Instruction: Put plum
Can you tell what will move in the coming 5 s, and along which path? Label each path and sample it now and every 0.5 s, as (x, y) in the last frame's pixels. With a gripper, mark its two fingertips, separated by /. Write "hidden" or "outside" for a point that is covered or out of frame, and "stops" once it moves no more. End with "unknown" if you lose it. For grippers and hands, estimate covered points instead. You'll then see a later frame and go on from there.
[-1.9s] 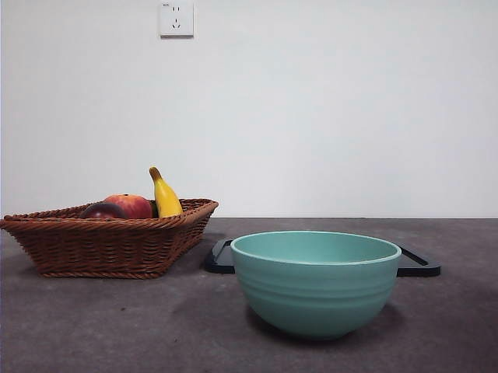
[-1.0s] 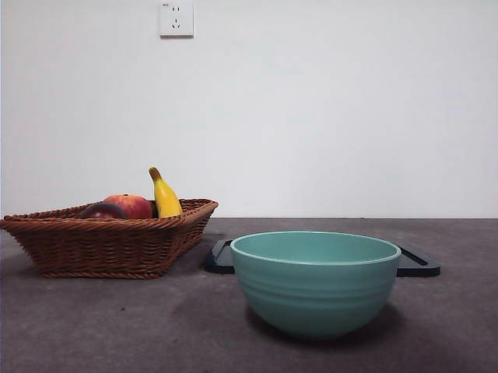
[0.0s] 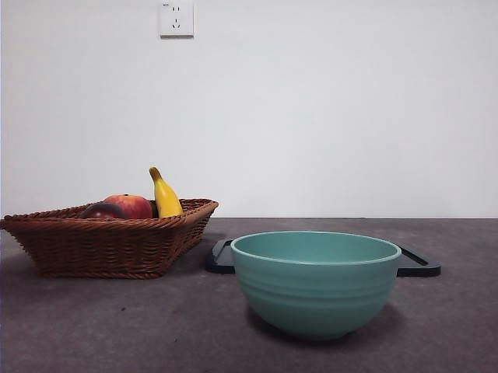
dark red plum: (103, 227) (103, 227) (103, 227) (103, 227) (103, 227) (103, 227) (102, 220) (173, 105) (282, 155) (315, 249) (313, 273)
left gripper: outside outside outside (54, 91)/(109, 63) (70, 189)/(125, 179) (76, 228)/(130, 221) (77, 228)/(128, 223) (154, 127)/(199, 105) (257, 176)/(309, 155) (291, 263)/(336, 267) (294, 271)/(336, 284)

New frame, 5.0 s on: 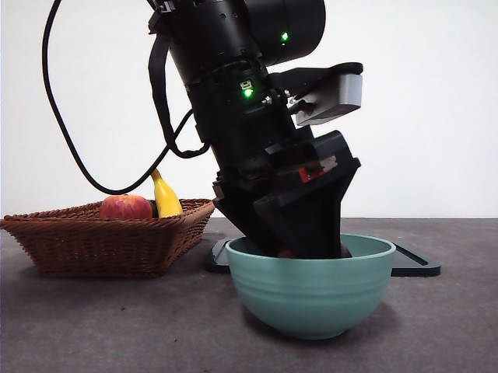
dark red plum: (313, 273) (313, 271) (313, 271) (313, 271) (313, 271) (313, 271) (317, 271) (312, 246) (312, 186) (314, 209) (311, 228)
teal bowl: (310, 284) (313, 284) (313, 284) (313, 284) (313, 284) (313, 284) (318, 283) (311, 256) (307, 193) (310, 214) (309, 234)
left gripper: (294, 274)/(335, 286) (289, 217)/(340, 224) (169, 52)/(211, 27) (73, 77)/(99, 1) (61, 92)/(92, 7) stops
right gripper: outside outside outside outside outside (368, 181)/(421, 209) (361, 235)/(389, 248) (349, 242)/(361, 246) (343, 183)/(351, 188) (342, 207)/(349, 211) (344, 180)/(359, 185)

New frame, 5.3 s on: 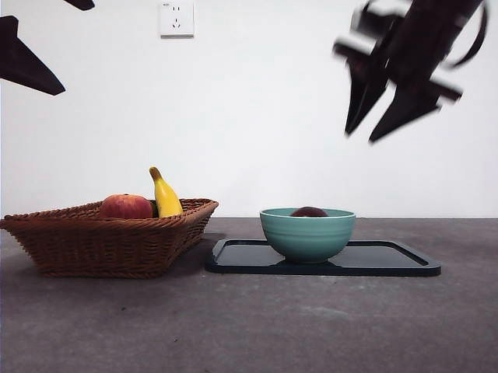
dark red plum: (309, 229) (309, 229) (309, 229) (309, 229) (309, 229) (309, 229) (309, 229) (309, 229) (309, 229) (309, 229) (316, 184)
left gripper: (64, 92)/(93, 7) (66, 91)/(96, 7) (67, 90)/(97, 7) (94, 80)/(129, 9) (160, 75)/(201, 24) (257, 115)/(301, 89) (289, 187)/(332, 178) (298, 223)/(339, 222) (298, 225)/(336, 224) (298, 226)/(332, 226) (305, 179)/(340, 176)
right gripper: (347, 134)/(371, 141) (424, 20)/(450, 26) outside outside outside outside outside outside outside outside outside

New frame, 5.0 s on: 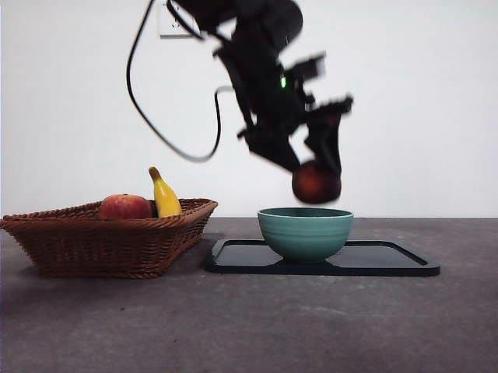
dark red plum: (317, 182) (236, 30) hidden (115, 143) (117, 212) (119, 228) stops
left gripper: (305, 176)/(340, 174) (223, 33)/(259, 17) outside (101, 137)/(142, 137) (109, 205)/(145, 206) (109, 217)/(147, 218) (106, 162)/(146, 155) (89, 68)/(126, 38) (56, 42)/(87, 0) stops

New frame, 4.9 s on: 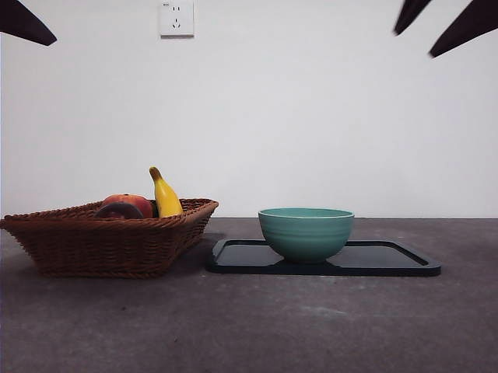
teal bowl: (306, 235) (306, 235) (306, 235) (309, 213) (322, 122) (341, 108) (329, 242) (334, 281) stops
right gripper: (396, 33)/(431, 55) (343, 140)/(378, 152) (329, 210)/(357, 218) (342, 201)/(348, 205) (359, 111)/(366, 116) (382, 90)/(393, 98) (369, 217)/(381, 222) (362, 253)/(391, 258) (358, 194)/(402, 201) (403, 63)/(445, 90) (434, 3)/(473, 33)

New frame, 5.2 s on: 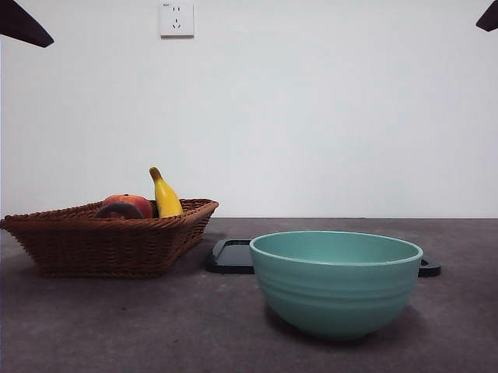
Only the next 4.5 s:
left gripper: (53, 43)/(84, 0) (61, 19)/(76, 1) (65, 11)/(68, 3) (65, 11)/(68, 3) outside outside outside outside outside outside
right gripper: (440, 0)/(479, 26) (454, 0)/(469, 6) (468, 0)/(474, 3) stops

